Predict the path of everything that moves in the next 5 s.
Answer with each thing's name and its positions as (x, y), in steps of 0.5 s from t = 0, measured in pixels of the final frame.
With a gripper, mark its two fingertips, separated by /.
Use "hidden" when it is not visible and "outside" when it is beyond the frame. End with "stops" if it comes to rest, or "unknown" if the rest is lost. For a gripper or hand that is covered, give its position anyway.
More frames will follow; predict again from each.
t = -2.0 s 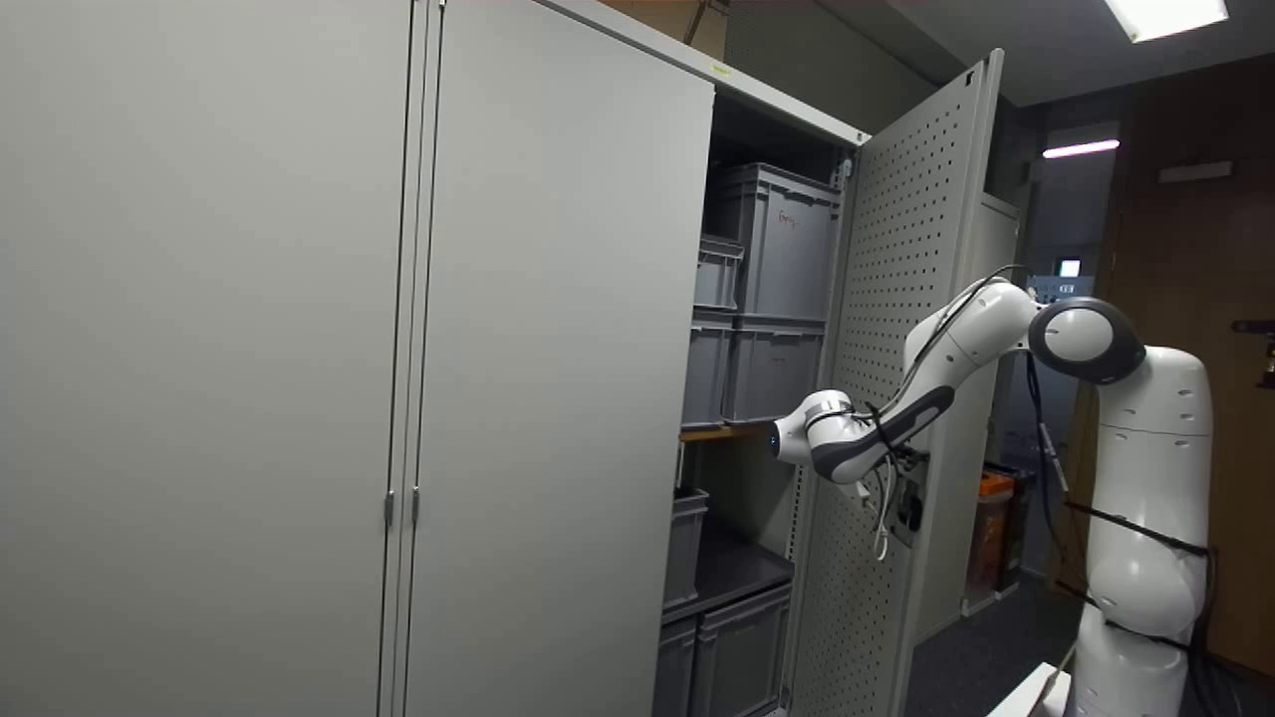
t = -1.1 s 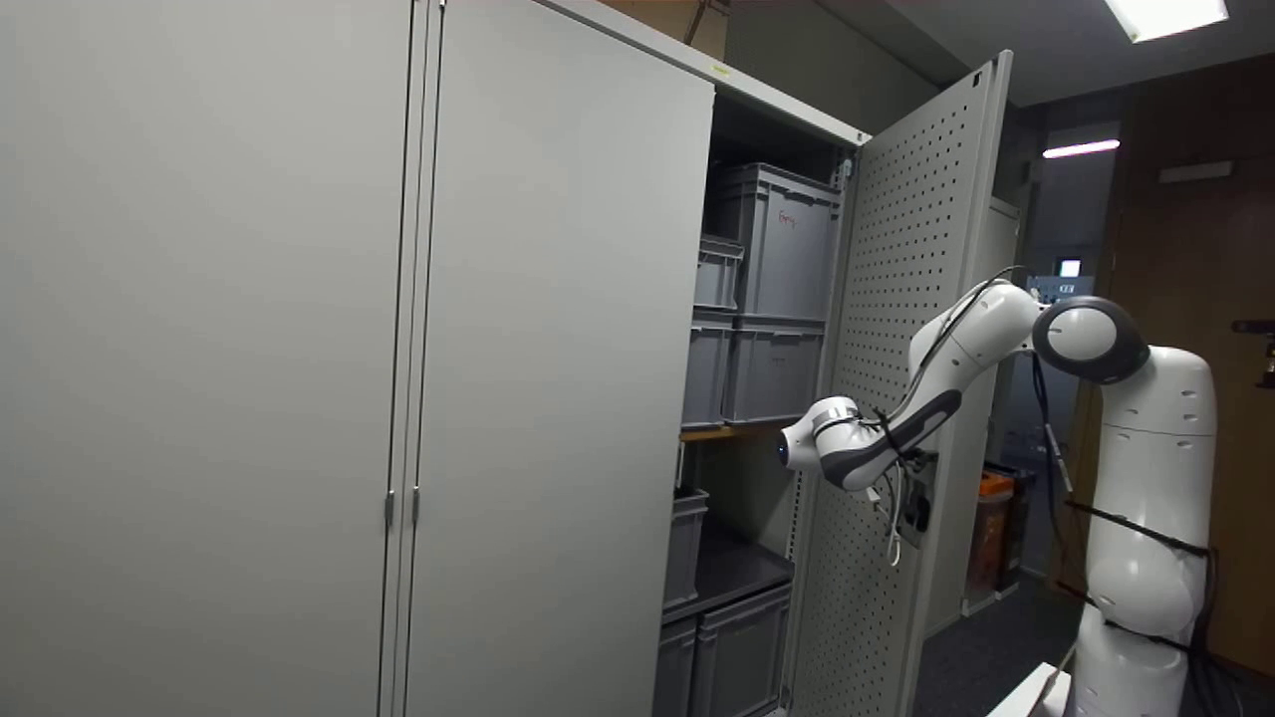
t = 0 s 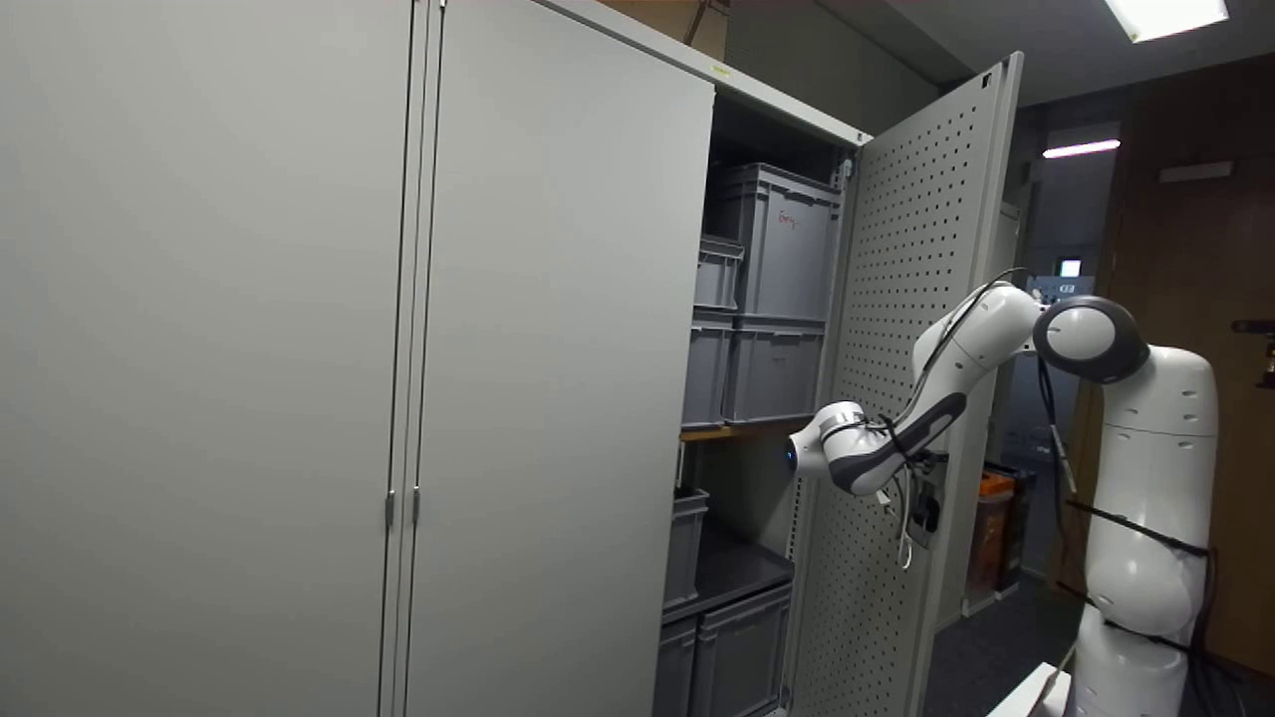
gripper: (946, 456)/(946, 455) (953, 456)/(953, 456) (962, 457)/(962, 457) (969, 457)/(969, 457) stops

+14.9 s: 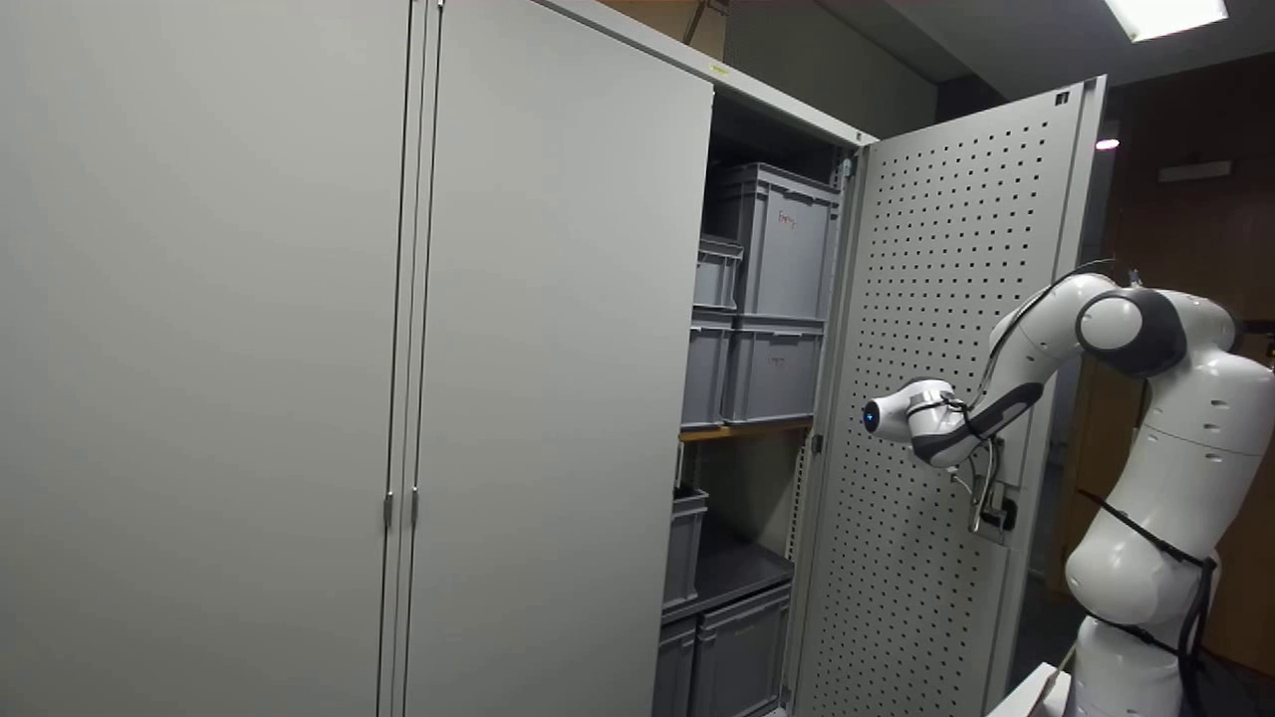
gripper: (1001, 441)/(1001, 441) (991, 439)/(991, 439) (979, 437)/(979, 437) (966, 435)/(966, 434) (956, 433)/(956, 433) (947, 439)/(947, 439) (944, 447)/(943, 447) (948, 452)/(948, 451) (949, 460)/(949, 460) stops

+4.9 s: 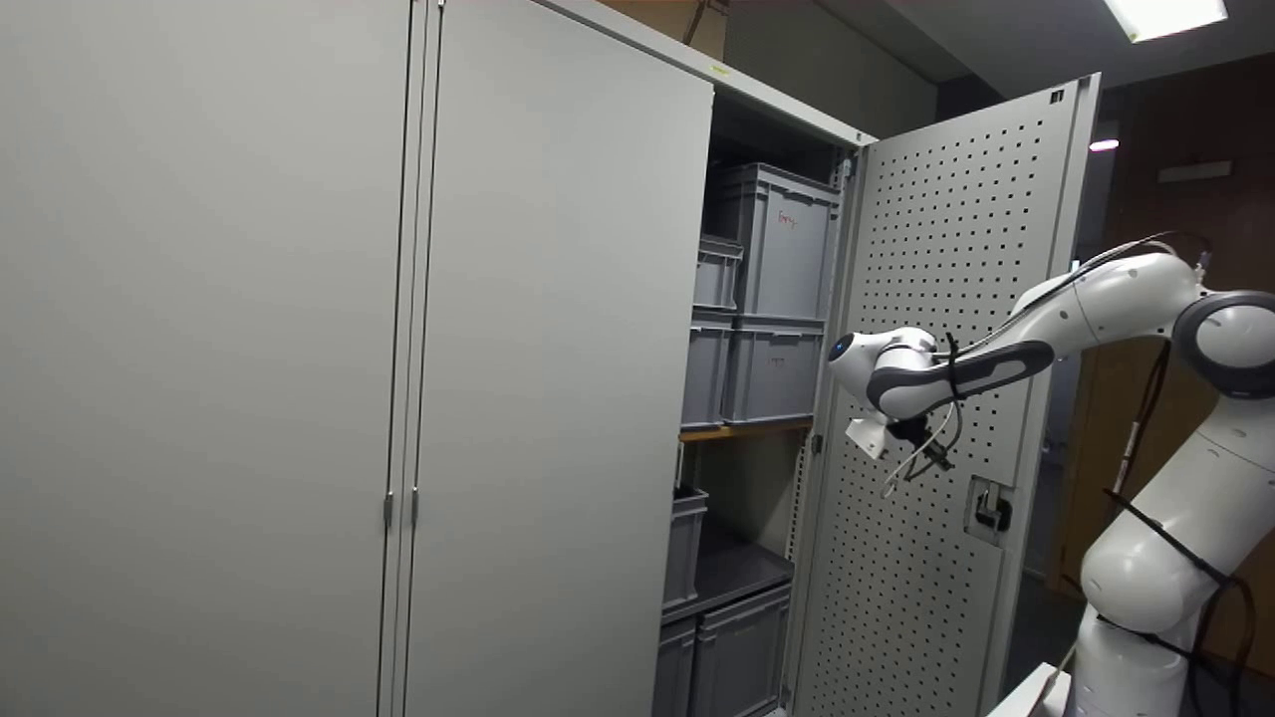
gripper: (947, 467)/(947, 467) (941, 473)/(941, 473) (940, 479)/(940, 478) (946, 476)/(946, 476) (939, 476)/(939, 476) (931, 476)/(931, 476) (930, 476)/(930, 476) (930, 476)/(930, 476) (928, 478)/(929, 475) (907, 478)/(914, 469) (882, 465)/(895, 458)

